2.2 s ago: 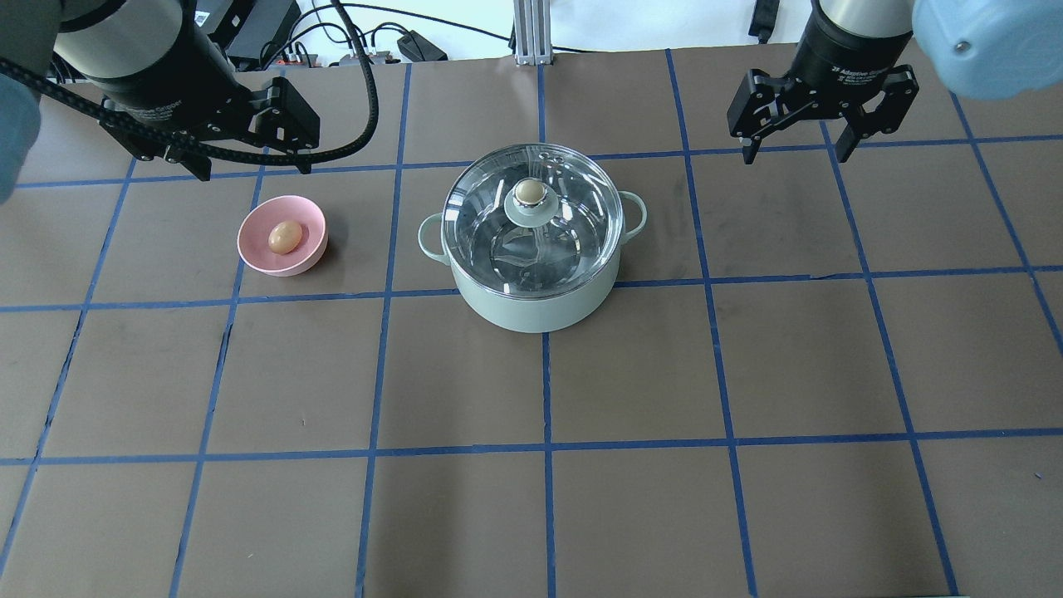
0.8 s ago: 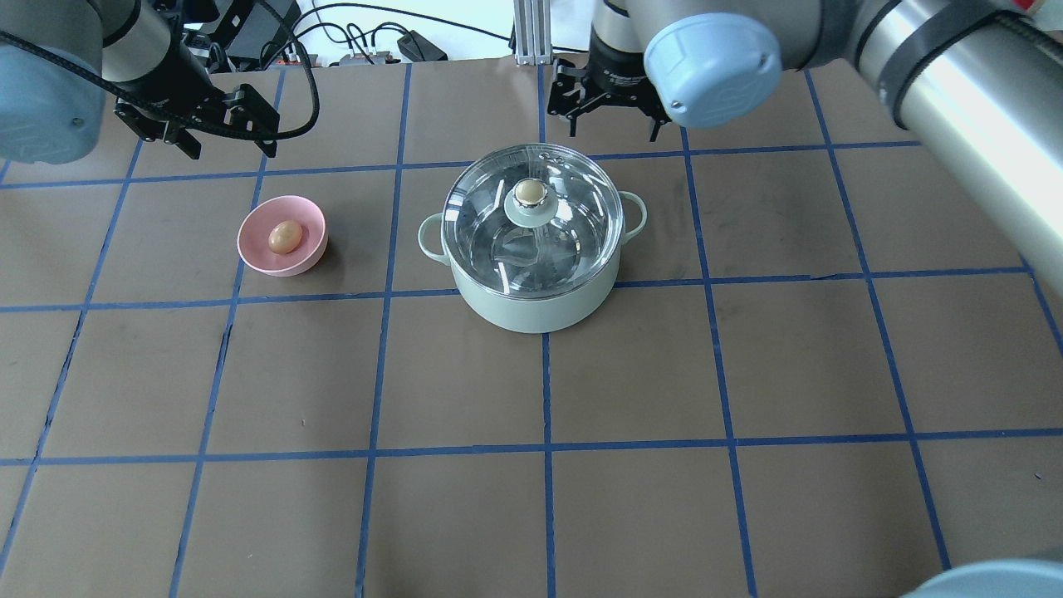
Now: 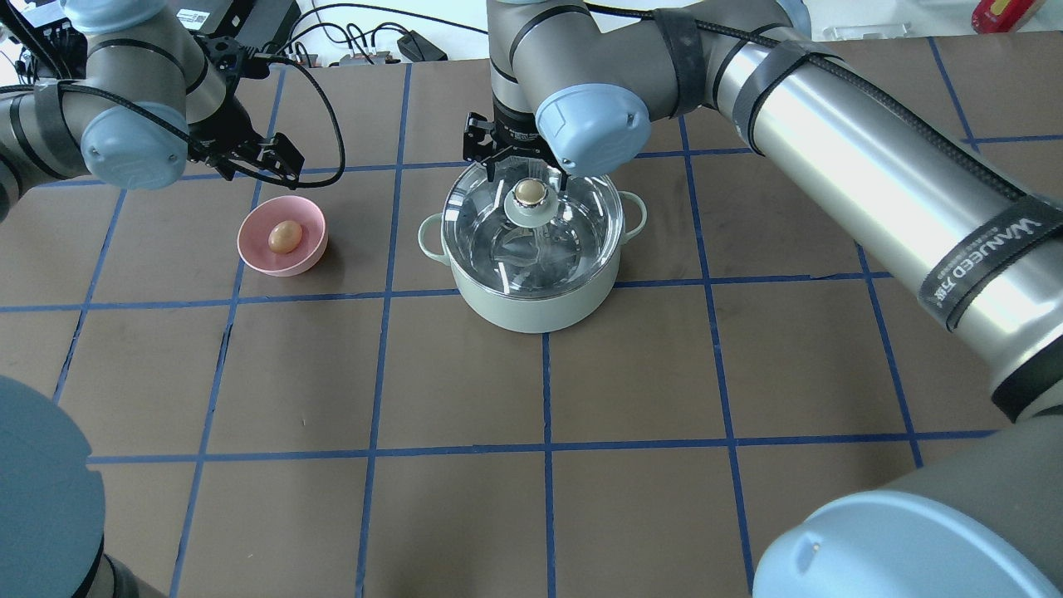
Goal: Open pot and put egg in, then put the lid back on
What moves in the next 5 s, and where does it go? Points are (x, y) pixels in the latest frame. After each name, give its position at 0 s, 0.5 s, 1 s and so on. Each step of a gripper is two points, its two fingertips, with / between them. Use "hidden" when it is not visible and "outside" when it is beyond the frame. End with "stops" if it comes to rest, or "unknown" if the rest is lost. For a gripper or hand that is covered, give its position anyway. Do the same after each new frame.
glass pot lid: (531, 219) (530, 220) (524, 222) (524, 215) (612, 179) (739, 166) (842, 167) (853, 174) stops
robot's left gripper: (226, 172)/(286, 178) (242, 199)/(295, 207) (249, 219)/(299, 227) (259, 238)/(308, 245) (263, 244)/(311, 250) (265, 239)/(313, 247) (268, 244)/(314, 250) (275, 248)/(314, 254) (275, 248)/(313, 253) (283, 249)/(307, 252) (259, 224)/(286, 227)
robot's right gripper: (494, 174)/(560, 183) (499, 189)/(558, 197) (505, 196)/(540, 201) (505, 186)/(541, 192) (580, 148)/(618, 153) (722, 131)/(761, 132) (825, 141)/(864, 140) (835, 148)/(873, 146) stops

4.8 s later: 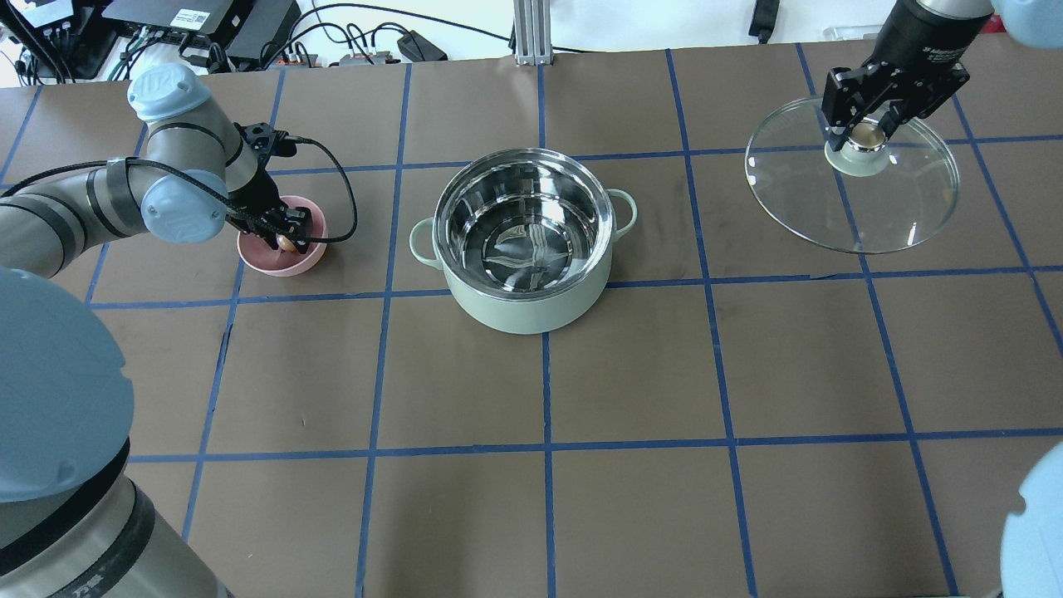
glass pot lid: (852, 173) (852, 169) (849, 168) (849, 168) (847, 168) (845, 171) (844, 170) (829, 167) (754, 164) (633, 178) (569, 192)
brown egg: (286, 239) (254, 206) (327, 163) (475, 194) (513, 216) (520, 234) (526, 237) (530, 239) (531, 237) (537, 233) (541, 234)
robot's left gripper: (278, 239)/(303, 242) (250, 211)/(281, 215) (360, 172)/(394, 171) (478, 214)/(511, 212) (502, 229)/(531, 229) (508, 244)/(537, 244) (501, 241)/(544, 241) (465, 186)/(533, 184) (266, 152)/(348, 138) (200, 167)/(288, 151) (219, 177)/(306, 165)
robot's right gripper: (833, 147)/(871, 145) (833, 146)/(870, 143) (831, 145)/(868, 142) (830, 148)/(867, 145) (829, 147)/(865, 143) (827, 150)/(864, 146) (826, 149)/(863, 145) (826, 144)/(864, 141) (729, 137)/(769, 134) (613, 143)/(653, 143) (532, 167)/(570, 168)

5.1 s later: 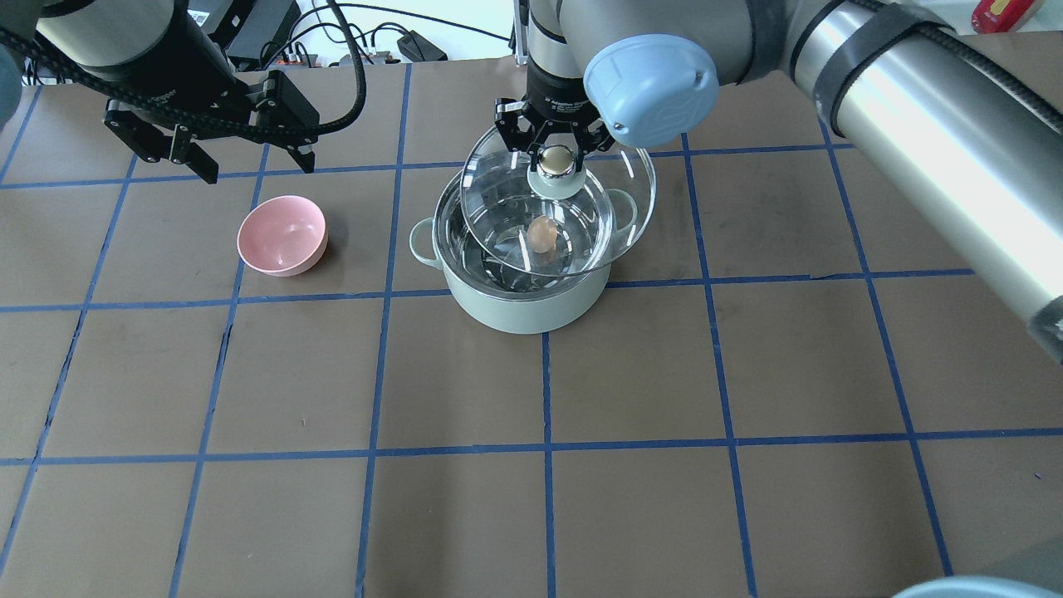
glass pot lid: (558, 196) (517, 216) (517, 218) stops
robot's left gripper: (223, 178)/(310, 167) (226, 178)/(314, 168) (227, 175)/(314, 165) (228, 177)/(315, 167) (235, 180)/(321, 170) (248, 188)/(332, 180) stops
robot's right gripper: (523, 171)/(561, 172) (494, 188)/(530, 189) (491, 196)/(527, 197) (495, 201)/(531, 202) (499, 198)/(535, 198) (502, 197)/(538, 198) (503, 198)/(538, 198) (504, 199)/(539, 199) (501, 199)/(543, 199) (505, 182)/(576, 183) (648, 134)/(728, 136)

